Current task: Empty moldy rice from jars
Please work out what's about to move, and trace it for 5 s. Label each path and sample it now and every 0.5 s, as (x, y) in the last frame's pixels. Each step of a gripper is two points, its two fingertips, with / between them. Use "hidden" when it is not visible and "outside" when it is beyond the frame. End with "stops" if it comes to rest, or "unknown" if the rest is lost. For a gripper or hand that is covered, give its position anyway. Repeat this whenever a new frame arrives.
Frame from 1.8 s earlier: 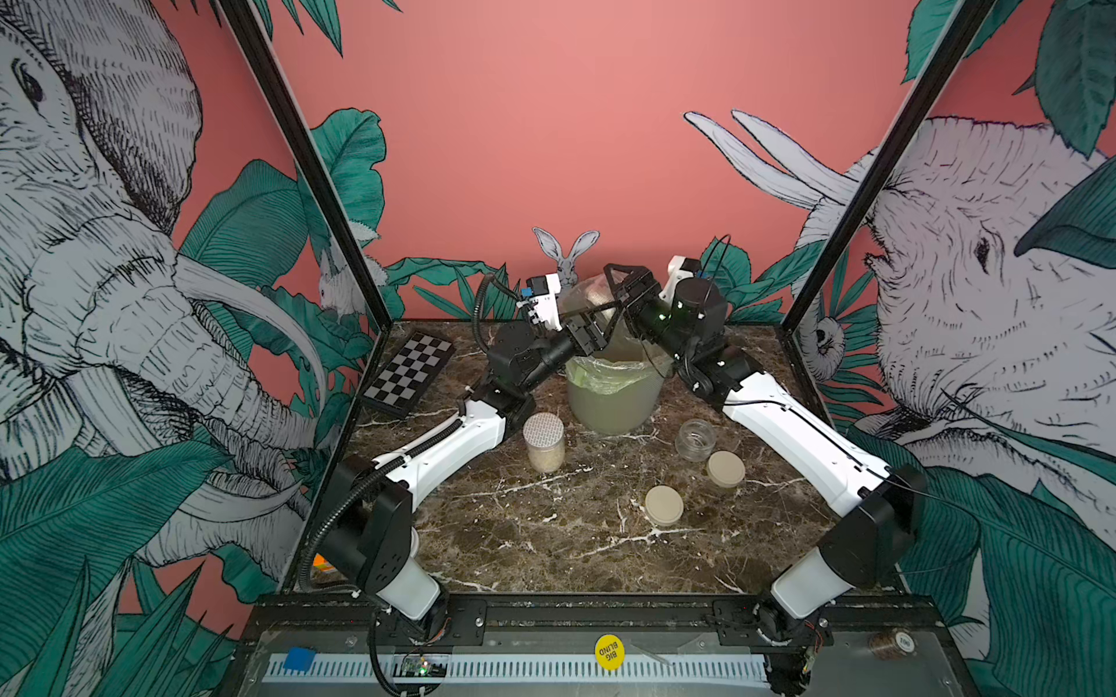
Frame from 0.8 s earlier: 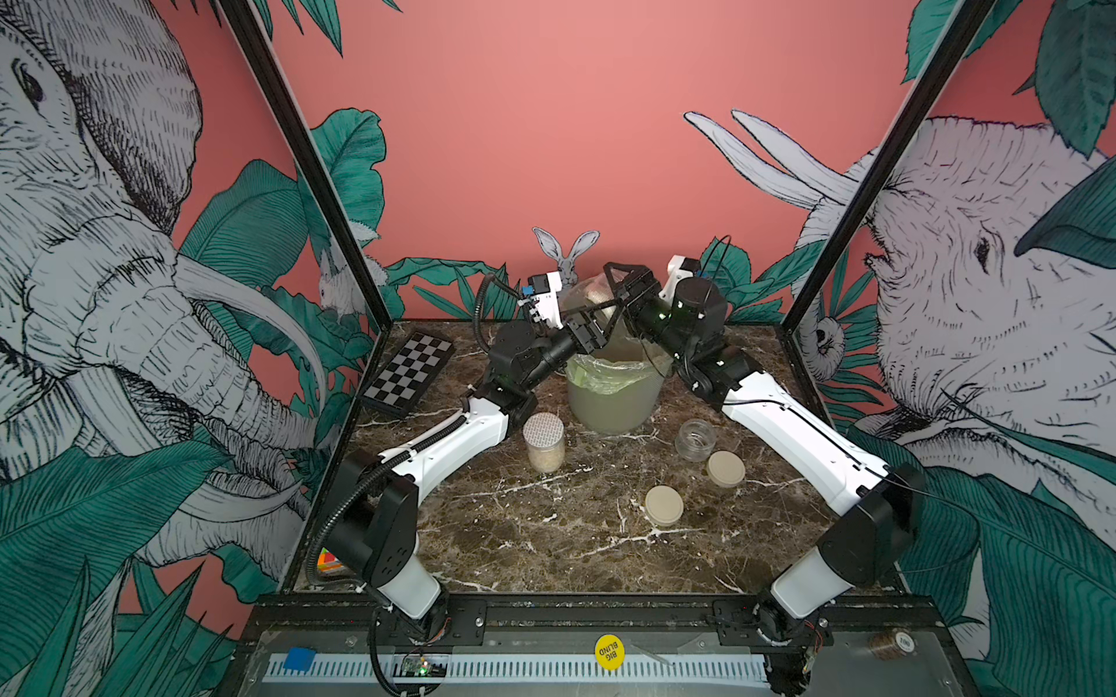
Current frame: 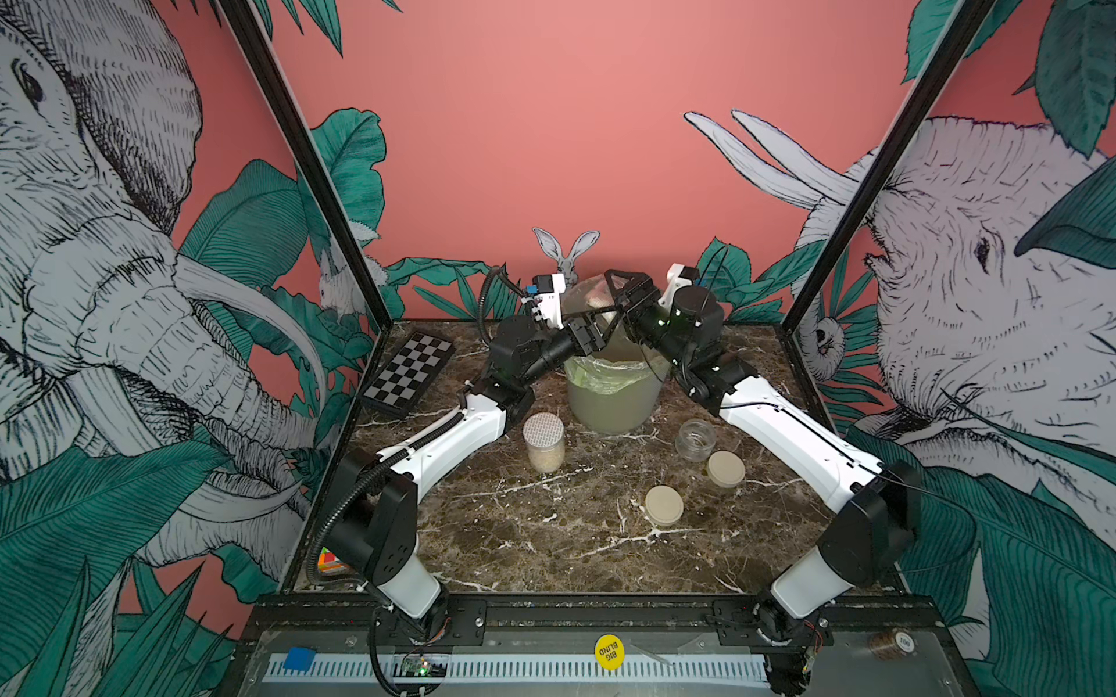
clear open glass jar: (589, 296) (591, 296) (594, 295) (598, 294) (600, 296) (598, 297) (596, 297) (594, 298) (591, 307) (600, 322) (620, 337)
robot's left gripper: (601, 311)/(620, 308) (598, 313)/(619, 310) (595, 312)/(617, 309) (596, 310)/(617, 307) (594, 309)/(617, 306) (589, 305)/(615, 302) (590, 307)/(618, 305) (588, 301)/(619, 302) (585, 313)/(616, 317) (596, 325)/(628, 333) (599, 321)/(626, 346)
robot's right gripper: (607, 275)/(615, 301) (607, 276)/(615, 305) (611, 279)/(621, 311) (626, 275)/(636, 308) (636, 278)/(647, 311) (623, 274)/(644, 298) (632, 265)/(650, 287) (653, 263)/(668, 287) (688, 277)/(705, 299) (690, 318)/(712, 337) (700, 324)/(725, 342)

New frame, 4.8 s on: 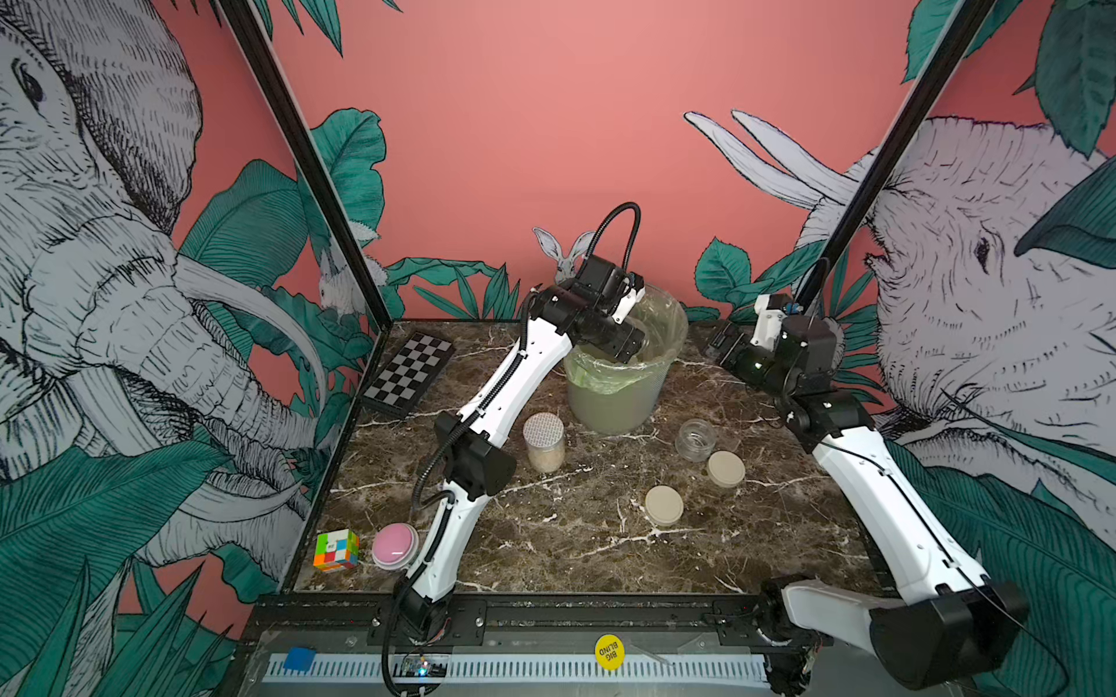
clear open glass jar: (616, 335) (627, 342) (620, 342) (596, 331) (599, 324) (603, 328) (614, 338) (617, 339) (618, 317) (627, 292) (634, 282)
robot's left gripper: (605, 329)/(635, 347) (615, 314)/(631, 349) (606, 305)/(616, 342) (587, 295)/(611, 326) (589, 291)/(617, 320) (588, 313)/(614, 340) (585, 321)/(609, 350) (592, 325)/(616, 352) (595, 322)/(622, 346) (606, 272)/(642, 289) (614, 282)/(644, 288)
robot's right gripper: (694, 326)/(719, 345) (702, 331)/(728, 349) (701, 336)/(727, 355) (702, 334)/(728, 353) (702, 333)/(727, 352) (699, 332)/(722, 350) (696, 332)/(719, 350) (694, 329)/(715, 348) (692, 331)/(715, 348) (693, 305)/(701, 329) (697, 283)/(687, 311)

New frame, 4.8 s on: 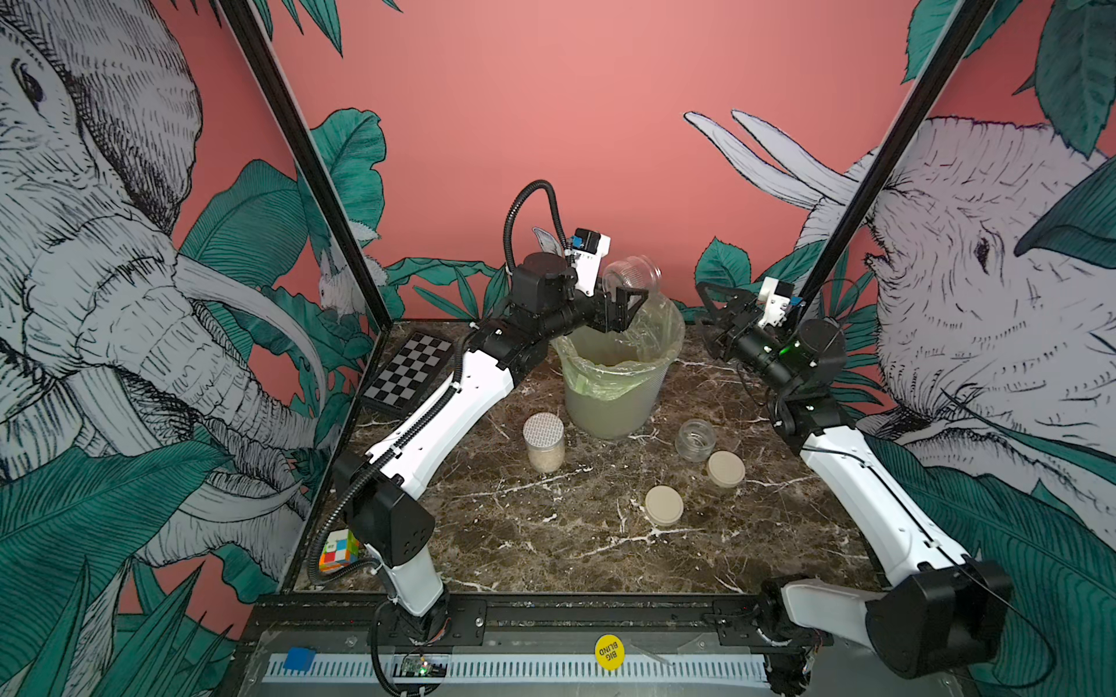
clear open glass jar: (633, 281) (634, 284) (635, 287) (636, 289) (636, 289) (638, 289) (638, 289) (638, 289) (639, 292) (650, 303) (668, 323)
robot's left gripper: (612, 283)/(645, 293) (621, 283)/(647, 289) (624, 287)/(647, 295) (627, 295)/(648, 304) (629, 296)/(649, 305) (630, 297)/(650, 306) (630, 297)/(650, 307) (630, 297)/(651, 307) (633, 304)/(653, 313) (629, 303)/(654, 317) (584, 322)/(619, 343)
robot's right gripper: (698, 287)/(693, 314) (680, 283)/(670, 311) (660, 277)/(651, 306) (651, 269)/(644, 298) (649, 270)/(643, 298) (649, 265)/(642, 291) (647, 267)/(641, 291) (644, 270)/(640, 292) (644, 274)/(646, 293) (643, 277)/(650, 295) (663, 294)/(678, 304)

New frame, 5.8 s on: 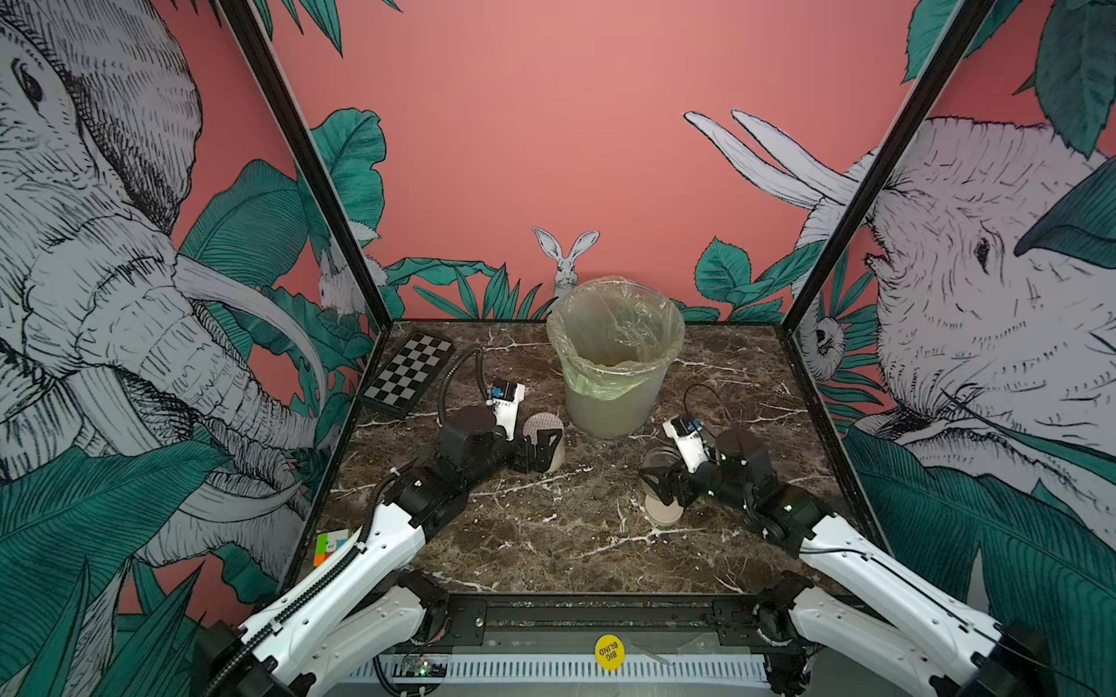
clear open glass jar: (661, 474) (638, 469) (638, 469) (638, 469) (638, 469) (638, 469) hidden hidden hidden hidden hidden
robot's left gripper: (521, 423)/(560, 432) (498, 442)/(539, 444) (486, 439)/(528, 435) (482, 436)/(525, 431) (478, 424)/(522, 419) (459, 423)/(507, 423) (449, 433)/(498, 434) (451, 444)/(499, 445) (451, 447)/(499, 448) (451, 447)/(499, 448) (462, 435)/(509, 441)
robot's right gripper: (640, 471)/(664, 453) (618, 472)/(643, 451) (607, 461)/(634, 443) (611, 464)/(638, 448) (611, 465)/(645, 447) (606, 450)/(642, 429) (566, 463)/(596, 434) (534, 449)/(563, 420) (523, 444)/(552, 416) stops

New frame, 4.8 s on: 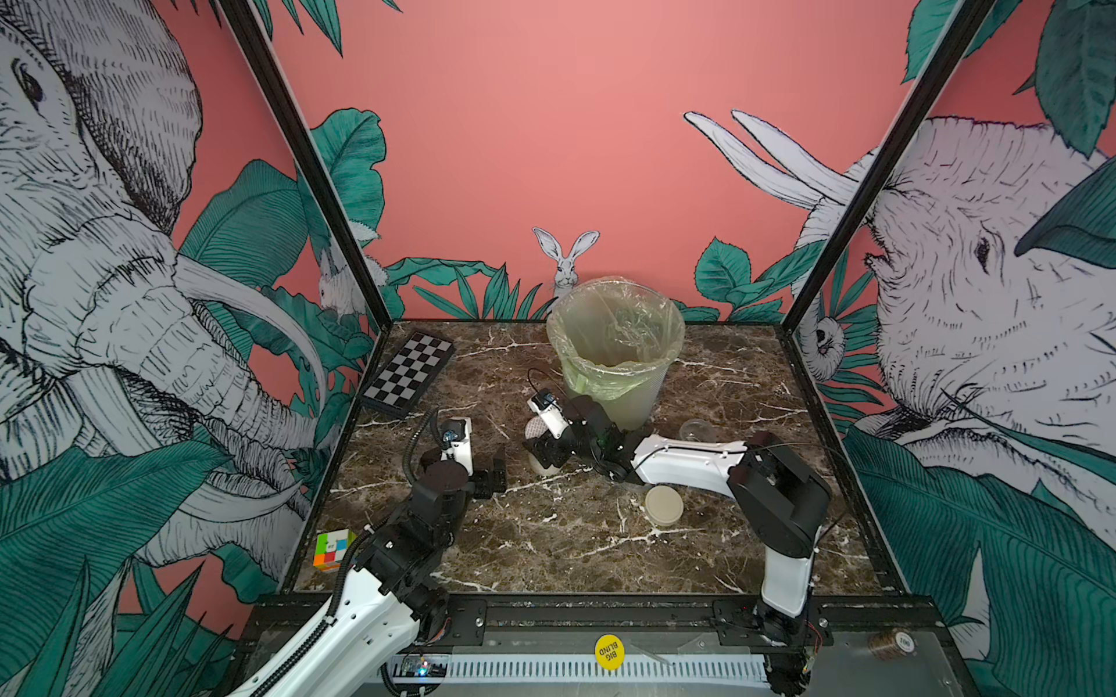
glass jar of rice: (546, 446) (553, 432) (606, 441) (652, 449) (644, 447) (639, 446) (637, 443) (636, 441) (635, 439) (636, 437) (629, 425)
patterned jar lid: (544, 429) (555, 403) (610, 410) (661, 415) (655, 416) (653, 414) (651, 412) (653, 411) (652, 410) (654, 408) (648, 400)
robot's left gripper: (457, 443)/(504, 446) (476, 420)/(523, 433) (538, 415)/(575, 451) (599, 430)/(626, 475) (626, 433)/(649, 480) (632, 433)/(653, 480) (632, 429)/(654, 477) (631, 426)/(654, 473) (629, 424)/(653, 472) (630, 426)/(650, 464) (620, 415)/(643, 451)
robot's right gripper: (524, 443)/(547, 422) (535, 420)/(559, 398) (594, 418)/(622, 400) (639, 428)/(669, 414) (631, 429)/(659, 416) (630, 424)/(656, 413) (629, 420)/(654, 411) (634, 418)/(658, 411) (632, 414)/(656, 408) (634, 414)/(657, 408) (639, 407)/(668, 402)

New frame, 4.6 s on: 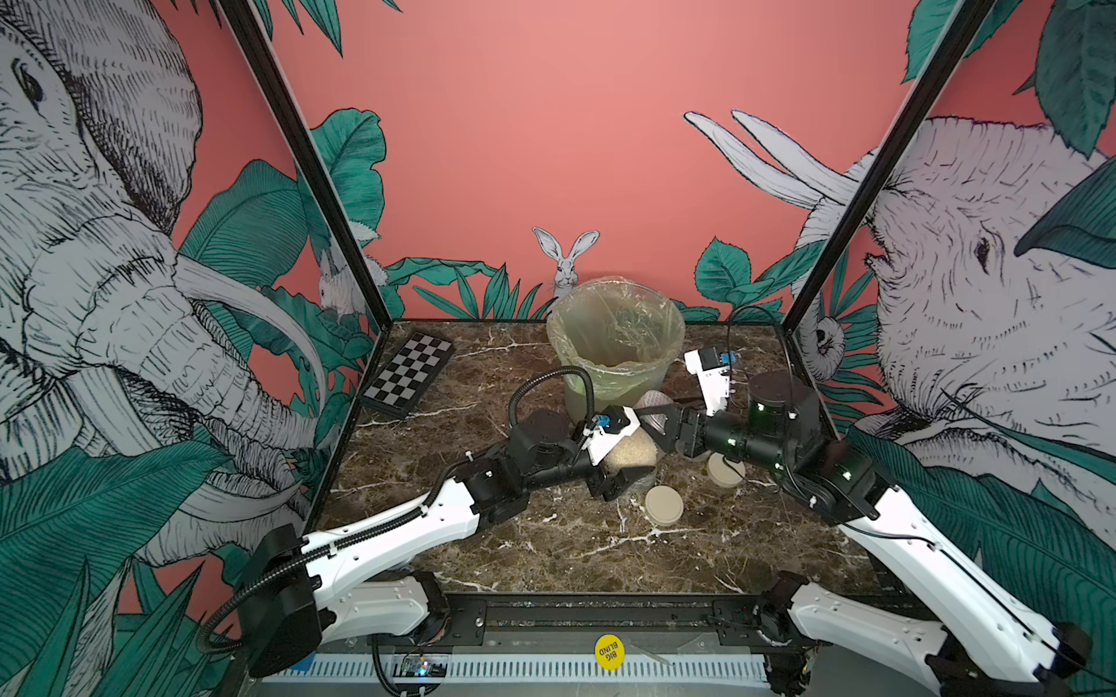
glass jar of rice: (636, 437) (627, 422) (623, 403) (628, 391) (631, 388) (630, 387) (627, 389) (623, 396) (624, 398) (618, 400) (601, 403)
patterned jar lid: (654, 408) (646, 398) (642, 389) (649, 386) (656, 386) (654, 383) (650, 380) (643, 378) (646, 380) (648, 384) (652, 389)
robot's left gripper: (630, 425)/(650, 464) (617, 412)/(641, 448) (597, 391)/(622, 427) (607, 375)/(626, 412) (608, 370)/(626, 407) (608, 370)/(626, 407) (605, 372)/(624, 410) (611, 381)/(629, 420) (612, 384)/(629, 422) (616, 392)/(631, 432) (612, 399)/(626, 438)
robot's right gripper: (635, 414)/(658, 408) (640, 406)/(669, 402) (668, 363)/(691, 377) (642, 342)/(667, 366) (642, 362)/(671, 382) (639, 368)/(663, 386) (638, 372)/(658, 377) (638, 389)/(649, 368) (640, 397)/(644, 365) (652, 413)/(643, 372) (655, 417)/(643, 376)

